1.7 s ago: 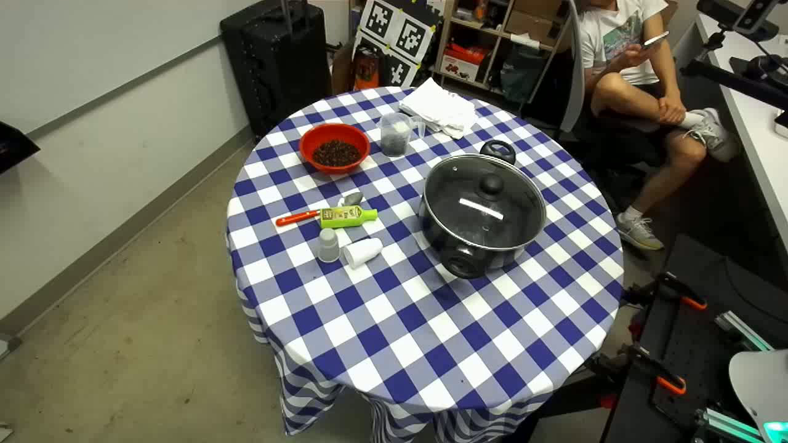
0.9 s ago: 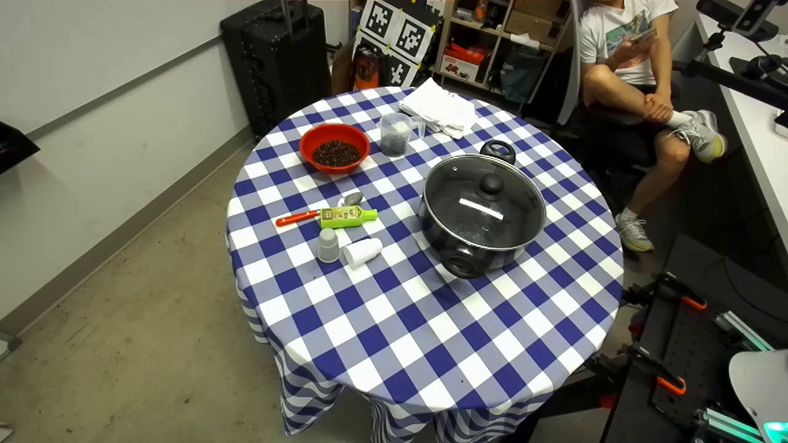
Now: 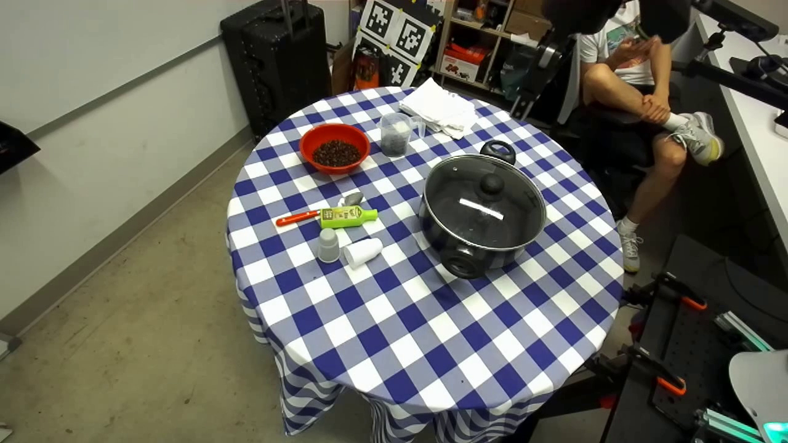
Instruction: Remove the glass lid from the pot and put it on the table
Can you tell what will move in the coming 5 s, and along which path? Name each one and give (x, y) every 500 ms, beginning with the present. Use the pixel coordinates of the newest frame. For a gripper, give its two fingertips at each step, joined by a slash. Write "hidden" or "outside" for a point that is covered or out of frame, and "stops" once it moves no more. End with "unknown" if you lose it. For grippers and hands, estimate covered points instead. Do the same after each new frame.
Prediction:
gripper: (533, 90)/(515, 117) (505, 135)/(492, 165) (511, 157)/(496, 187) (514, 169)/(495, 198) (514, 175)/(493, 202) (509, 177)/(488, 204) (507, 184)/(489, 205) (507, 189)/(499, 199) (506, 184)/(494, 199) (504, 165)/(481, 190) (497, 165)/(475, 188)

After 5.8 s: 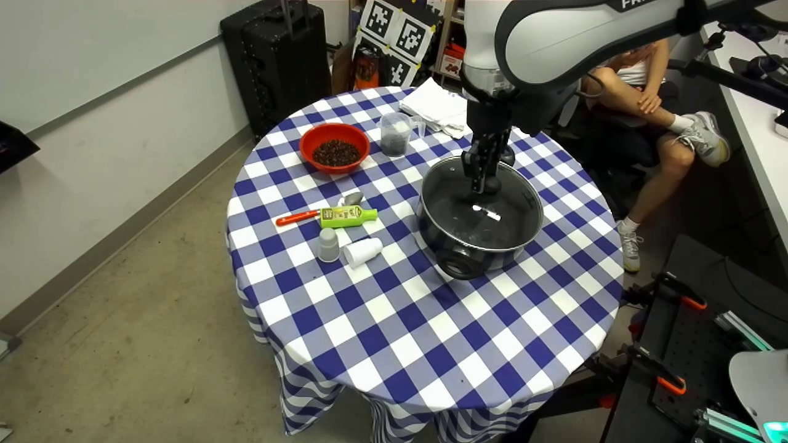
glass lid with black knob: (481, 202) (481, 202) (481, 202) (481, 202) (483, 194) (518, 158) (567, 134) (582, 160) (596, 186) (574, 201) (568, 206)
gripper: (490, 177)/(478, 189) (490, 177)/(478, 190) (496, 174)/(474, 197) (499, 182)/(482, 201) (499, 183)/(487, 196) (522, 130)/(512, 144) (619, 105)/(606, 119) (644, 154)/(629, 165) (620, 177)/(606, 185) (592, 193)/(578, 199) (584, 191)/(566, 198)

